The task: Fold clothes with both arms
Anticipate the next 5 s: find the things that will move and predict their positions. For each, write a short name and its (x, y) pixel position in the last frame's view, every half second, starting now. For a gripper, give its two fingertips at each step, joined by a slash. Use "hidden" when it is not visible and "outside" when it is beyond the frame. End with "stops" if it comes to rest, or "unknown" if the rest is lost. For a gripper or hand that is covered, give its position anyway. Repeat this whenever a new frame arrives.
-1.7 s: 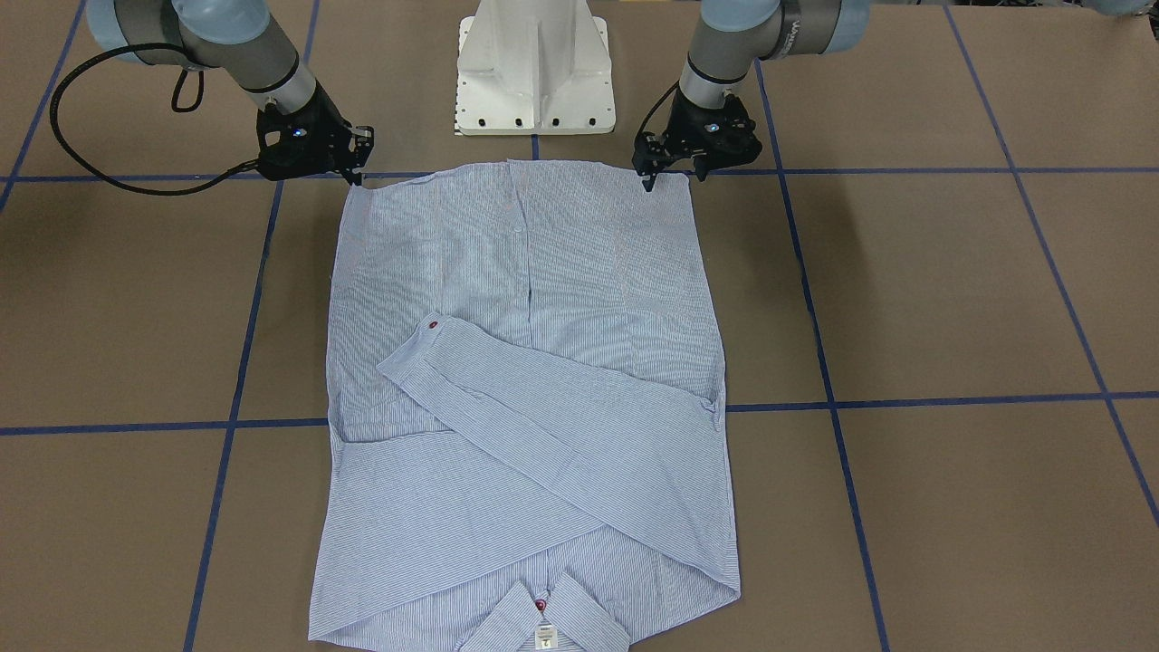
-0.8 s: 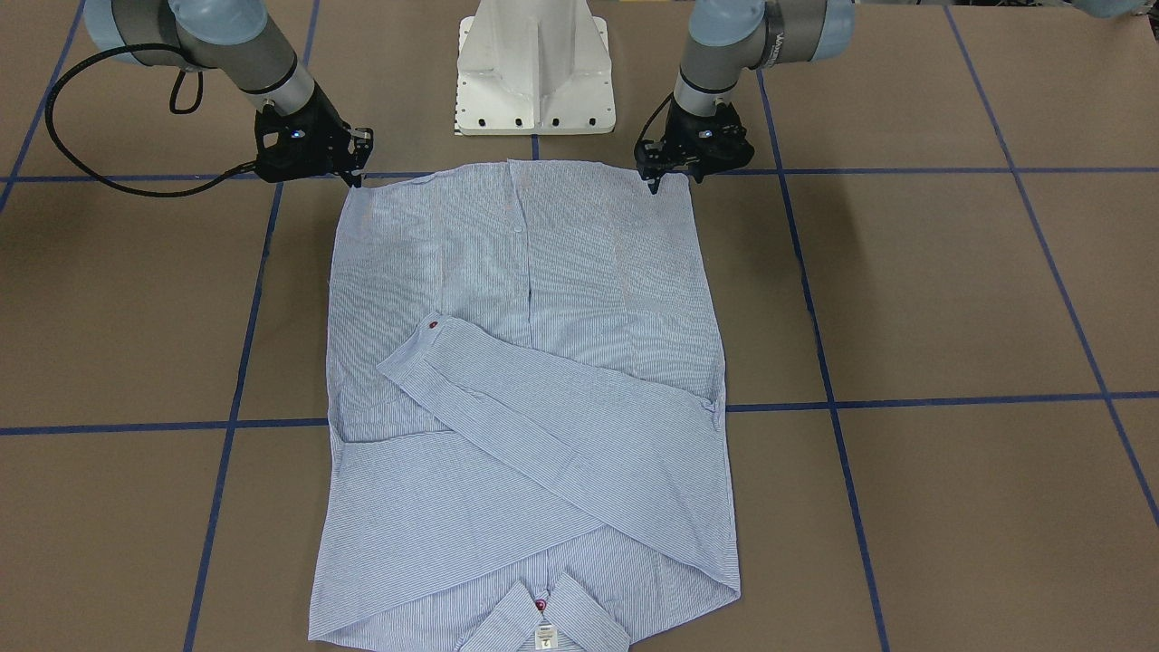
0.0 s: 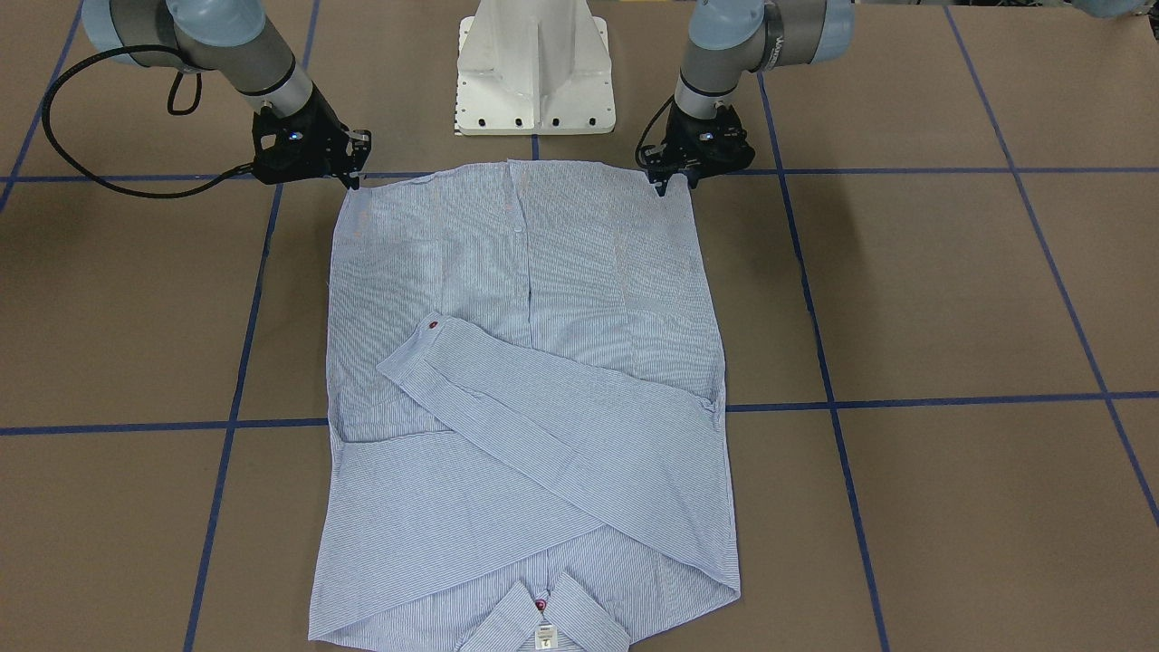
light blue striped shirt: (527, 407) (527, 407) (527, 407) (527, 407) (527, 407) (527, 406) (529, 400) (532, 390) (534, 384) (534, 391) (534, 398)
robot's left gripper: (688, 187)/(659, 193) (685, 187)/(662, 192) (687, 188)/(666, 193) (690, 189)/(670, 194) (690, 189)/(673, 194) (676, 186)/(676, 186) (676, 168)/(675, 168) (675, 143)/(674, 143) (658, 130)/(657, 130) (656, 163)/(656, 164) (681, 217)/(681, 217)
robot's right gripper: (356, 187)/(355, 187) (355, 188)/(354, 188) (355, 188)/(353, 188) (354, 188)/(353, 189) (354, 188)/(353, 189) (353, 187)/(352, 187) (355, 179)/(354, 179) (359, 158)/(358, 158) (366, 155)/(365, 156) (379, 208)/(378, 209) (363, 254)/(362, 254)

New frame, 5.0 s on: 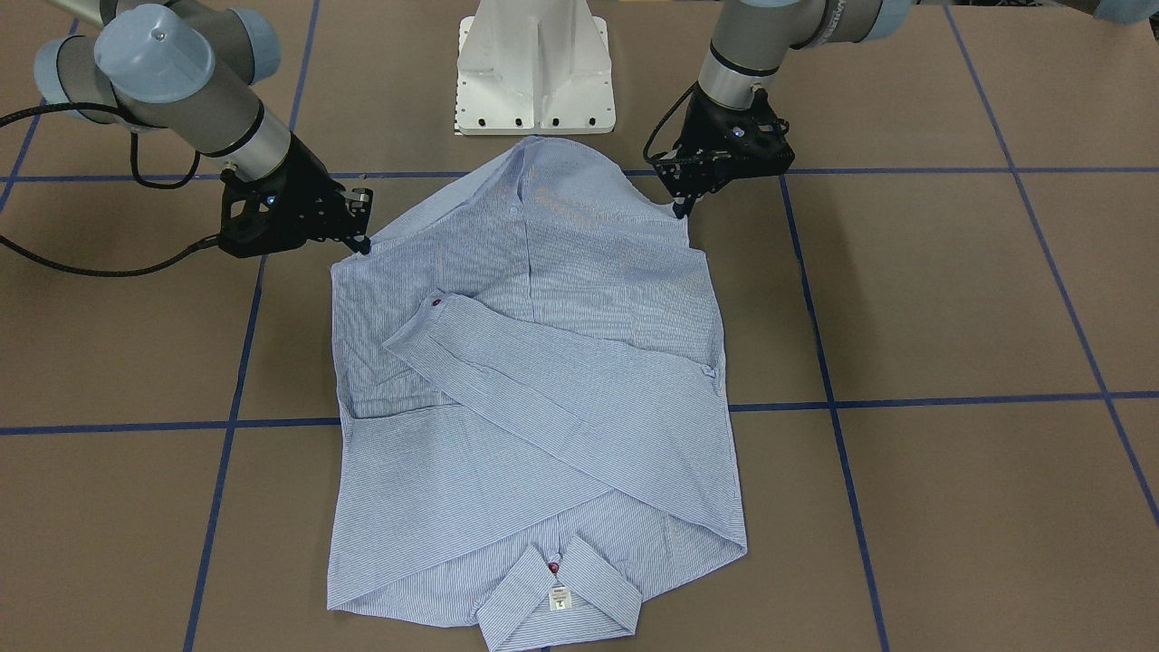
light blue striped shirt: (534, 397) (534, 412) (535, 429) (537, 449) (538, 460) (538, 469) stops
robot's left gripper: (679, 215)/(679, 215) (705, 228)/(705, 228) (723, 262)/(723, 262) (735, 311)/(734, 311) (740, 361)/(739, 361) (759, 416)/(759, 416) (770, 443)/(769, 443) (772, 450)/(772, 451) (768, 452)/(767, 452) (765, 454)/(765, 455) (766, 462)/(765, 462)
robot's right gripper: (367, 250)/(366, 250) (331, 284)/(330, 284) (340, 312)/(339, 312) (345, 358)/(344, 358) (329, 421)/(327, 421) (323, 476)/(322, 476) (319, 502)/(318, 502) (290, 519)/(289, 519) (295, 521)/(294, 521) (310, 533)/(308, 533) (314, 548)/(312, 548)

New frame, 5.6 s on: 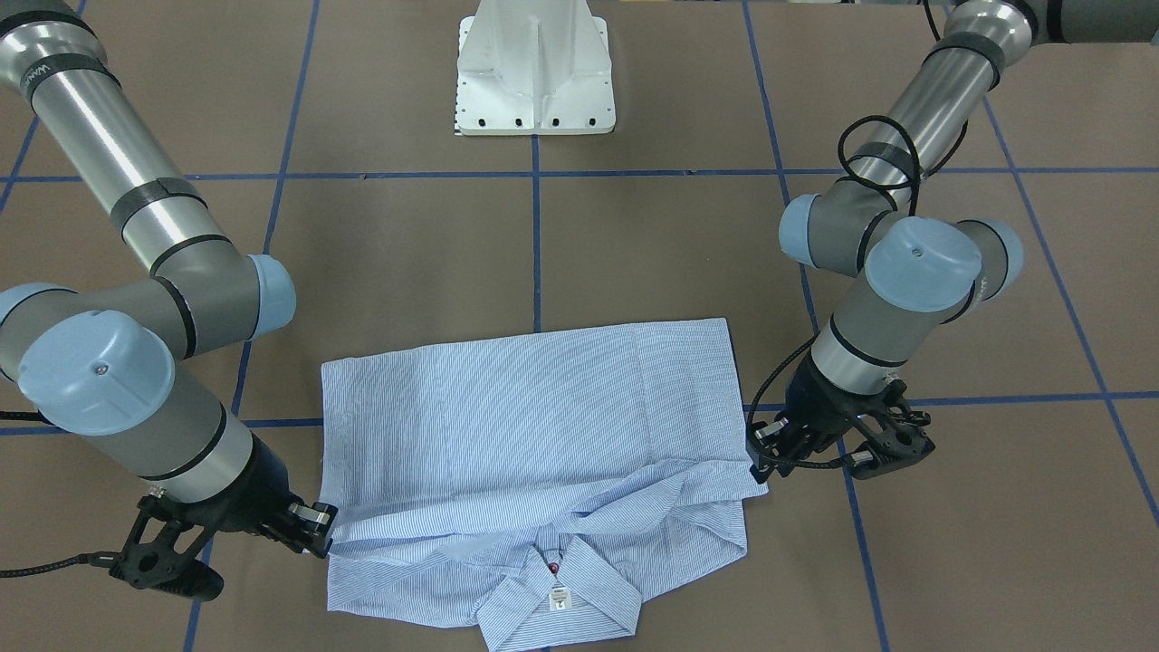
light blue striped shirt: (536, 475) (536, 475) (536, 475) (536, 475) (536, 475) (536, 475) (530, 471) (482, 435) (438, 384) (411, 334) (385, 283)
robot's left gripper: (776, 472)/(758, 477) (821, 475)/(763, 491) (814, 458)/(754, 474) (809, 443)/(746, 458) (807, 438)/(744, 453) (806, 434)/(742, 449) (805, 433)/(741, 447) (804, 422)/(739, 436) (803, 413)/(738, 427) (805, 401)/(741, 412) (804, 393)/(739, 403)
robot's right gripper: (320, 548)/(311, 547) (344, 547)/(281, 534) (356, 473)/(292, 465) (359, 401)/(298, 396) (365, 383)/(308, 378) (356, 382)/(324, 379) (344, 369)/(343, 369) (304, 315)/(303, 315) (281, 225)/(280, 225) (307, 148)/(306, 148) (307, 107)/(306, 107)

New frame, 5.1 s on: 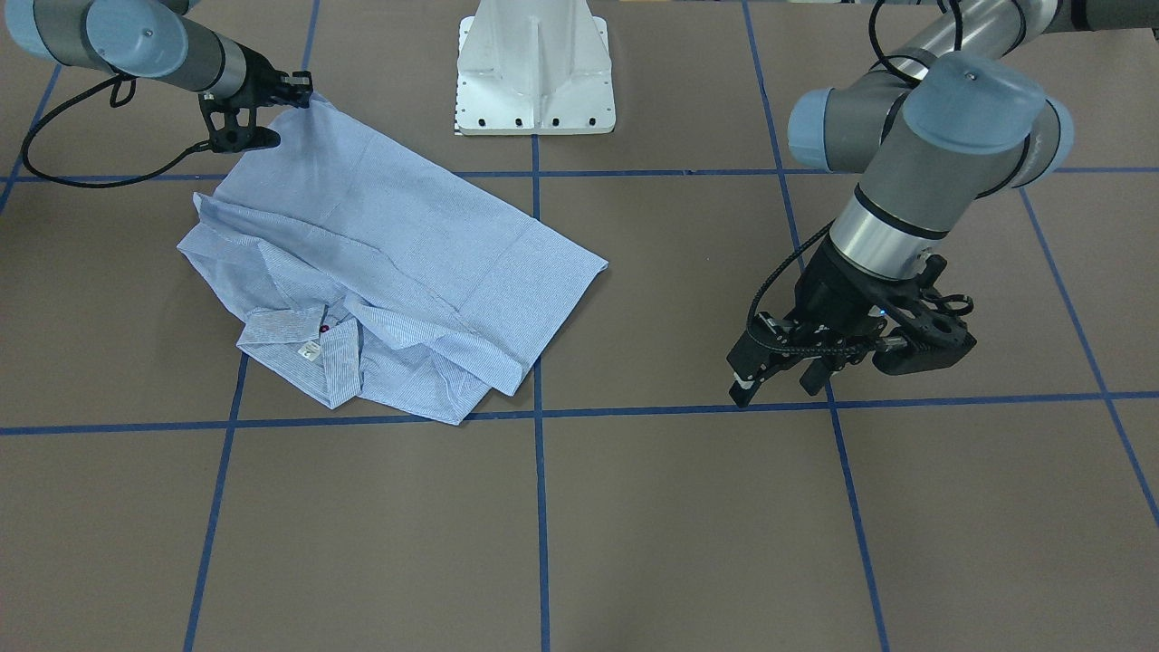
robot's left gripper: (804, 392)/(739, 401) (773, 372)/(708, 378) (663, 293)/(605, 296) (616, 258)/(564, 264) (614, 262)/(564, 272) (611, 256)/(564, 267) (609, 256)/(565, 266) (607, 258)/(567, 267) (595, 260)/(571, 266) (583, 260)/(577, 262) (598, 281)/(597, 281)
robot's right gripper: (305, 103)/(305, 103) (319, 103)/(303, 106) (335, 150)/(285, 163) (320, 177)/(265, 193) (323, 183)/(268, 199) (322, 190)/(267, 205) stops

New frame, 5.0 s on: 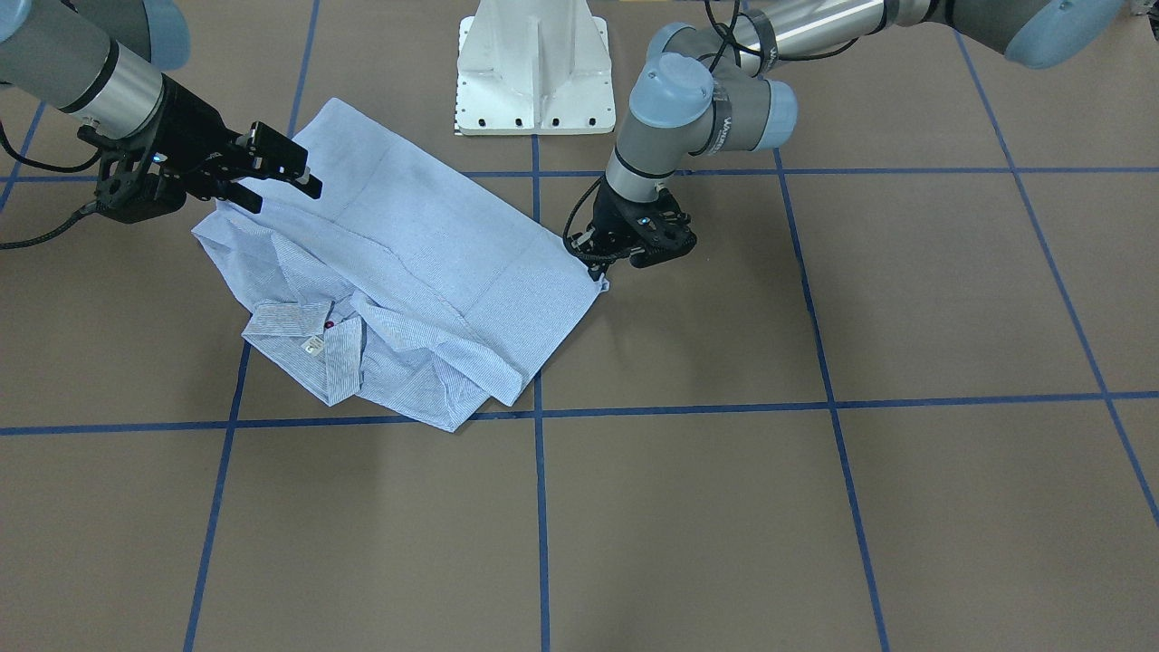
light blue striped shirt: (389, 273) (426, 308) (463, 342) (501, 376) (503, 383) stops
robot's left gripper: (594, 277)/(593, 277) (641, 335)/(640, 335) (647, 421)/(647, 421) (653, 514)/(653, 514) (627, 534)/(624, 535) (652, 514)/(600, 524) (740, 388)/(672, 385) (781, 316)/(714, 308) stops
robot's right gripper: (320, 194)/(264, 208) (317, 198)/(262, 212) (314, 205)/(258, 219) (313, 208)/(257, 221) (312, 214)/(255, 227) (330, 222)/(271, 237) (409, 272)/(346, 288) (502, 323)/(433, 338) (537, 350)/(478, 364) (525, 337)/(491, 347) (508, 342)/(489, 348)

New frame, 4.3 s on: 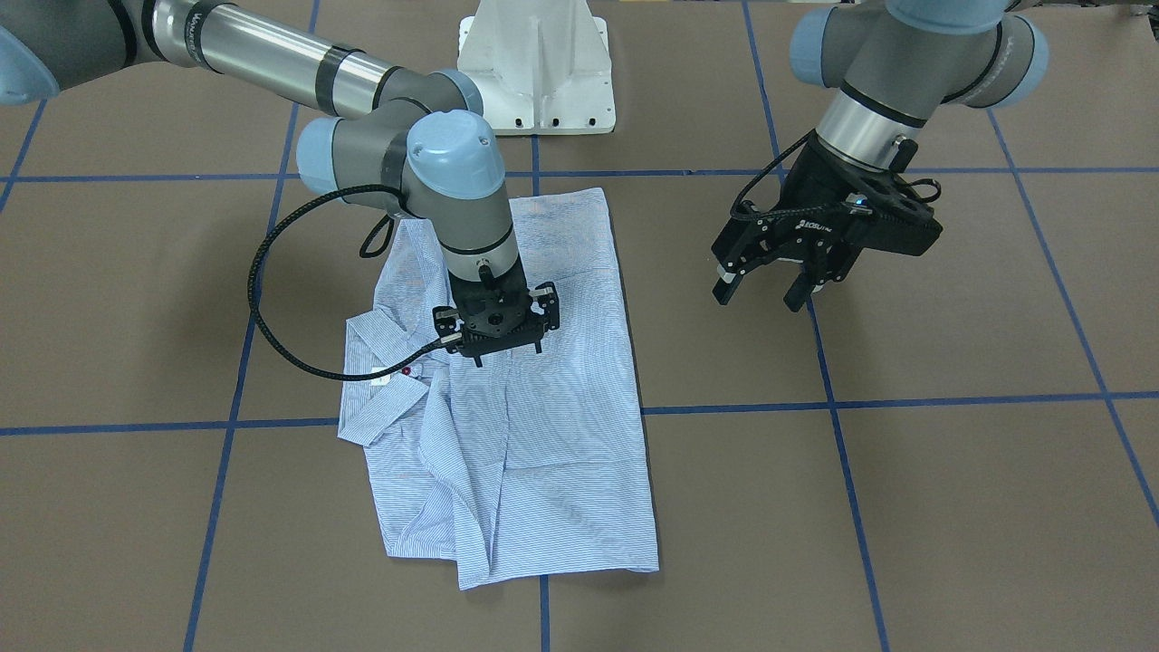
robot's left gripper: (786, 308)/(720, 301) (784, 308)/(718, 301) (784, 308)/(718, 302) (784, 309)/(719, 303) (783, 309)/(718, 303) (782, 308)/(717, 302) (781, 307)/(717, 301) (781, 306)/(716, 299) (780, 305)/(715, 298) (770, 299)/(707, 292) (765, 295)/(702, 288)
robot's right gripper: (533, 341)/(484, 354) (515, 340)/(489, 348) (510, 341)/(492, 347) (518, 337)/(497, 344) (514, 338)/(494, 345) (511, 339)/(494, 345) (505, 341)/(498, 343) (500, 343)/(499, 343) (471, 335)/(471, 335) (395, 337)/(395, 337) (373, 342)/(365, 343)

